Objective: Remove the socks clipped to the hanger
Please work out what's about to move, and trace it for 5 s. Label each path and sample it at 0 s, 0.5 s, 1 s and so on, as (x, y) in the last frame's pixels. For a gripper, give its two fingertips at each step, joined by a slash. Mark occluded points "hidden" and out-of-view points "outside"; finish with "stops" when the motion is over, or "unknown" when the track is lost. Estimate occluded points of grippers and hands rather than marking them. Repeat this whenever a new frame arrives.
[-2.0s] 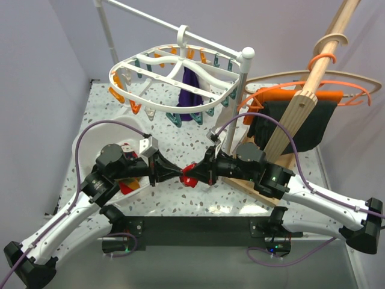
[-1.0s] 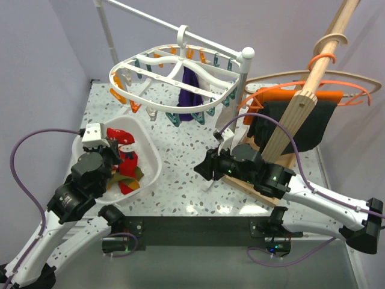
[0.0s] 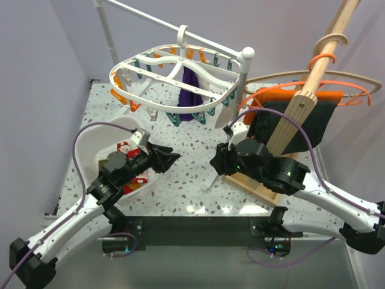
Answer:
white oval clip hanger: (176, 79) (176, 79) (177, 78) (177, 78) (177, 78) (176, 80) (171, 83) (172, 82) (176, 81) (168, 86) (174, 82)
white sock: (227, 111) (227, 111) (227, 111) (227, 110) (221, 107) (212, 112) (202, 119) (205, 110) (220, 83) (215, 111) (219, 78)
white sock: (204, 83) (204, 83) (205, 83) (205, 83) (204, 83) (203, 84) (198, 87) (195, 85) (195, 79) (182, 77) (195, 77)
purple sock: (190, 95) (190, 95) (190, 95) (190, 95) (190, 94) (189, 94) (185, 96) (183, 96) (183, 94) (169, 96) (183, 94)
white rail stand: (179, 78) (179, 78) (180, 78) (180, 78) (180, 78) (179, 78) (177, 80) (176, 81) (175, 81) (167, 85) (174, 80)
robot's left gripper: (172, 149)/(179, 154) (196, 148)/(206, 156) (215, 114)/(231, 123) (216, 109)/(230, 116) (216, 109)/(216, 109) (197, 110)/(197, 110) (179, 121)/(179, 121) (175, 124)/(185, 129) (181, 151)/(188, 160) (177, 161)/(184, 171) (181, 142)/(192, 152)
robot's right gripper: (211, 161)/(219, 158) (219, 156)/(227, 153) (221, 155)/(229, 152) (225, 156)/(233, 152) (223, 154)/(232, 150) (221, 154)/(230, 150) (224, 153)/(234, 148) (214, 143)/(225, 138) (226, 144)/(238, 140) (225, 147)/(238, 142) (228, 149)/(239, 144)

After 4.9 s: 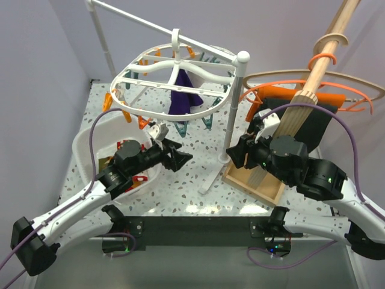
white oval clip hanger: (174, 82) (171, 82) (170, 82) (168, 81) (167, 81) (168, 82) (170, 82) (169, 82) (152, 68) (142, 64) (145, 69)
white sock: (220, 74) (219, 109) (225, 110) (225, 114) (225, 114) (227, 113) (225, 110) (224, 114) (212, 115) (189, 93) (199, 107)
white sock: (195, 76) (194, 83) (197, 85) (203, 86) (204, 87) (202, 86) (198, 84) (201, 85) (189, 70) (170, 64) (172, 72)
purple sock: (183, 94) (182, 98) (183, 99) (183, 99) (185, 99) (184, 99) (183, 99) (183, 99) (179, 84) (156, 76) (159, 83)
robot's left gripper: (181, 145)/(191, 155) (181, 134)/(192, 145) (172, 127)/(185, 136) (164, 124)/(177, 130) (155, 145)/(166, 147) (122, 150)/(133, 163) (128, 109)/(136, 112) (130, 98)/(132, 91) (120, 93)/(121, 91) (116, 83)/(117, 81) (114, 85)/(120, 80)
robot's right gripper: (227, 149)/(239, 144) (228, 151)/(240, 146) (228, 151)/(240, 146) (227, 152)/(239, 146) (225, 152)/(237, 146) (221, 145)/(233, 139) (226, 135)/(239, 128) (231, 138)/(243, 131) (229, 138)/(241, 131) (226, 139)/(239, 132) (224, 140)/(237, 133)

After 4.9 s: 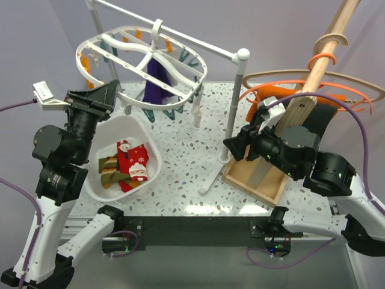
white oval clip hanger: (143, 68) (152, 73) (158, 76) (158, 76) (158, 76) (158, 76) (158, 76) (158, 76) (159, 76) (157, 76) (155, 75)
white sock: (197, 108) (206, 106) (215, 106) (218, 106) (216, 105) (217, 108) (218, 107) (218, 106) (220, 105) (210, 111) (199, 119)
white sock: (171, 70) (178, 80) (184, 86) (186, 84) (186, 84) (186, 84) (186, 84) (186, 84) (188, 84) (188, 85) (191, 88)
purple sock: (157, 81) (166, 90) (172, 96) stops
robot's left gripper: (112, 83)/(116, 79) (110, 91)/(123, 92) (116, 116)/(132, 128) (145, 140)/(157, 154) (172, 147)/(182, 157) (193, 132)/(208, 142) (203, 121)/(221, 128) (214, 117)/(221, 120) (214, 112)/(214, 112) (206, 123)/(206, 123) (188, 134)/(188, 134)
robot's right gripper: (224, 140)/(237, 133) (221, 141)/(235, 134) (222, 141)/(236, 135) (219, 144)/(234, 138) (219, 146)/(233, 139) (220, 146)/(235, 140) (222, 148)/(236, 142) (222, 148)/(236, 142) (220, 148)/(235, 142) (218, 145)/(233, 140) (208, 137)/(224, 132)

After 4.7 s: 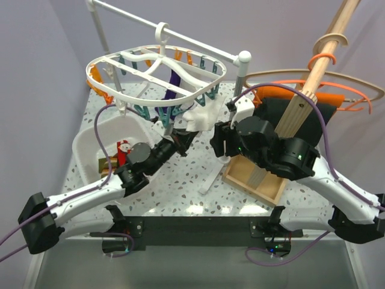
white oval clip hanger: (156, 76) (153, 74) (152, 71) (151, 69) (151, 69) (150, 68) (150, 68) (150, 69) stops
white sock: (205, 114) (193, 123) (187, 130) (188, 134) (188, 137) (178, 147) (146, 155) (126, 160) (129, 169) (129, 169) hidden
white sock: (188, 85) (194, 89) (201, 95) (204, 96) (205, 96) (203, 96) (204, 97) (204, 98) (204, 98) (205, 99) (205, 101)
purple sock: (171, 96) (174, 97) (182, 100) (185, 101) stops
robot's left gripper: (197, 129)/(197, 129) (183, 138)/(183, 138) (180, 146)/(180, 146) (182, 150)/(182, 150) (183, 151)/(183, 151) (180, 155)/(180, 155) (140, 145)/(140, 145) (115, 149)/(131, 146) (143, 146)/(160, 147) (178, 136)/(197, 139) (192, 115)/(211, 117)
robot's right gripper: (211, 141)/(227, 135) (207, 131)/(223, 126) (204, 118)/(218, 115) (192, 112)/(206, 108) (188, 109)/(199, 106) (190, 107)/(197, 105) (191, 108)/(198, 107) stops

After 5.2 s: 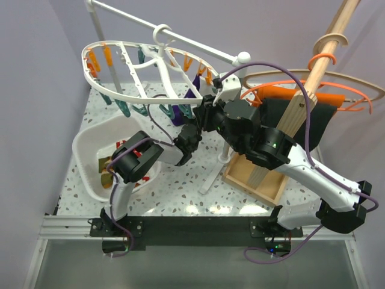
white sock: (206, 102) (207, 103) (204, 104) (205, 108) (199, 110) (194, 112) (191, 115) (190, 115) (196, 113) (203, 108) (210, 102)
purple sock: (188, 103) (189, 104) (192, 99) (195, 99) (200, 102) (203, 104) (204, 105) (204, 106) (201, 103) (197, 103) (194, 104)
robot's left gripper: (194, 108)/(212, 109) (206, 110)/(207, 111) (213, 105)/(213, 105) (210, 122)/(211, 122) (199, 128)/(199, 128) (189, 125)/(189, 125) (189, 128)/(190, 128) (184, 125)/(184, 126) (195, 128)/(197, 128) (191, 131)/(200, 133) (178, 142)/(186, 148)
robot's right gripper: (195, 109)/(201, 107) (194, 111)/(201, 109) (193, 116)/(214, 110) (210, 117)/(232, 111) (211, 119)/(233, 114) (212, 120)/(234, 115) (212, 123)/(234, 118) (220, 127)/(241, 122) (220, 127)/(241, 122) (219, 129)/(241, 124) (223, 122)/(245, 118)

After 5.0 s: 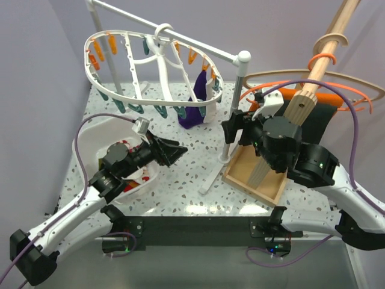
white oval clip hanger: (154, 69) (155, 72) (155, 72) (152, 69) (149, 64) (142, 55) (139, 46) (136, 52) stops
white sock: (210, 102) (206, 102) (206, 101) (206, 104) (204, 108) (200, 110) (198, 103) (192, 108) stops
white rail stand: (174, 80) (174, 80) (175, 80) (175, 79) (176, 78) (176, 75) (172, 72) stops
robot's left gripper: (178, 142)/(186, 148) (160, 155)/(165, 171) (140, 106)/(152, 118) (134, 91)/(146, 92) (115, 78)/(136, 77) (103, 58)/(127, 55) (96, 52)/(120, 47) (94, 56)/(118, 53) (98, 59)/(122, 58) stops
robot's right gripper: (223, 122)/(245, 118) (223, 118)/(245, 114) (220, 120)/(242, 115) (219, 121)/(241, 116) (216, 123)/(238, 117) (215, 123)/(236, 118) (204, 127)/(225, 120) (199, 149)/(217, 136) (179, 163)/(196, 151) (175, 152)/(195, 146) (183, 134)/(201, 131)

